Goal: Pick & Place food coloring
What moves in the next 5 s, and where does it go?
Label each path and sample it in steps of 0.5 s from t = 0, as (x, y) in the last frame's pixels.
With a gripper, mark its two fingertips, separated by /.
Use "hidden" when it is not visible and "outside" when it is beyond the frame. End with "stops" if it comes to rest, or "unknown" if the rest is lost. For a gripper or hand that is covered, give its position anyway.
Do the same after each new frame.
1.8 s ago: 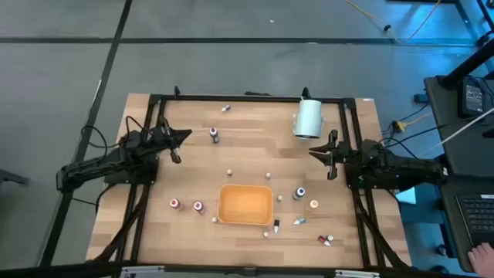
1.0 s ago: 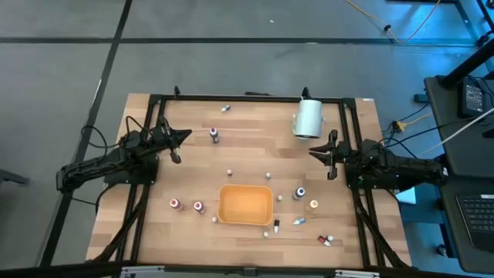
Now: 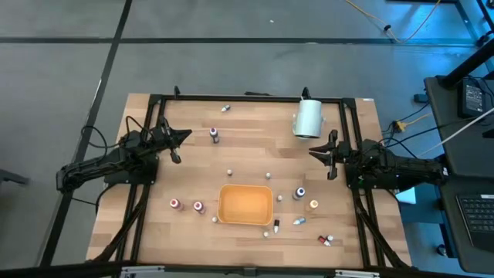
robot's left gripper: (192, 131)/(192, 131) (192, 131)/(192, 131) (192, 131)/(193, 131) (192, 130)/(192, 131) (188, 123)/(190, 128) (187, 120)/(190, 127) (202, 117)/(207, 123) (212, 118)/(219, 122) (212, 126)/(219, 130) (211, 130)/(218, 135) (210, 131)/(216, 135)

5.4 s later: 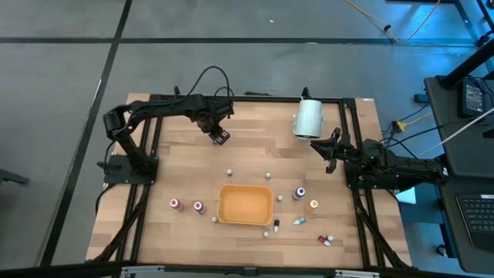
purple food coloring bottle: (215, 135) (238, 148) hidden hidden hidden hidden hidden (230, 195) stops
robot's left gripper: (212, 132)/(215, 135) (234, 140)/(234, 144) (232, 169)/(232, 175) (230, 187)/(230, 193) (230, 189)/(231, 195) (231, 189)/(231, 195) (228, 188)/(229, 198) (218, 186)/(220, 196) (206, 194)/(209, 206) (208, 187)/(210, 200) (210, 192)/(211, 206)

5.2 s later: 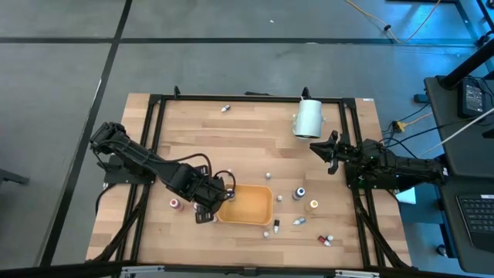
robot's left gripper: (210, 191)/(212, 206) (203, 203)/(205, 217) (198, 199)/(203, 212) (193, 198)/(199, 210) (196, 203)/(199, 210) (195, 203)/(198, 208) (210, 193)/(212, 199) (224, 197)/(225, 204) (225, 197)/(226, 204) stops

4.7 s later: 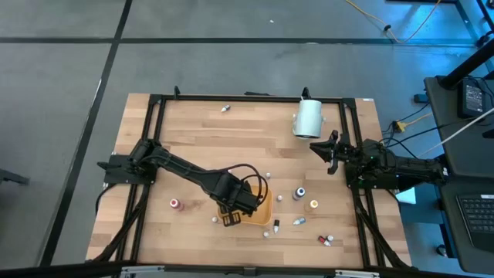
robot's left gripper: (227, 197)/(229, 203) (227, 201)/(228, 207) (227, 199)/(228, 206) (223, 195)/(224, 202) (210, 181)/(213, 189) (201, 189)/(207, 200) (182, 185)/(191, 196) (173, 193)/(182, 201) (169, 199)/(179, 207) stops

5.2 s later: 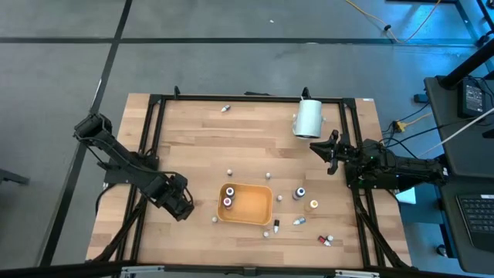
red food coloring bottle: hidden (198, 198) (221, 197) hidden hidden hidden hidden hidden hidden hidden hidden
robot's left gripper: (172, 201)/(179, 207) (183, 200)/(187, 204) (214, 192)/(217, 197) (220, 207)/(222, 213) (222, 206)/(224, 212) (223, 206)/(225, 211) (224, 207)/(226, 213) (224, 206)/(227, 213) (226, 207)/(228, 214) (224, 208)/(227, 215) (223, 209)/(226, 218)

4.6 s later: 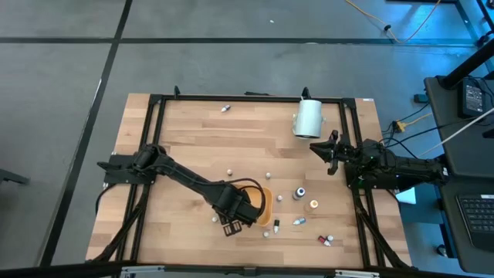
robot's left gripper: (224, 207)/(227, 215) (222, 209)/(225, 219) (218, 184)/(222, 195) (221, 143)/(224, 153) (232, 157)/(232, 164) (232, 164)/(230, 171) (231, 167)/(229, 173) (231, 171)/(229, 177) (232, 171)/(231, 175) (236, 159)/(235, 162) (257, 177)/(257, 180)

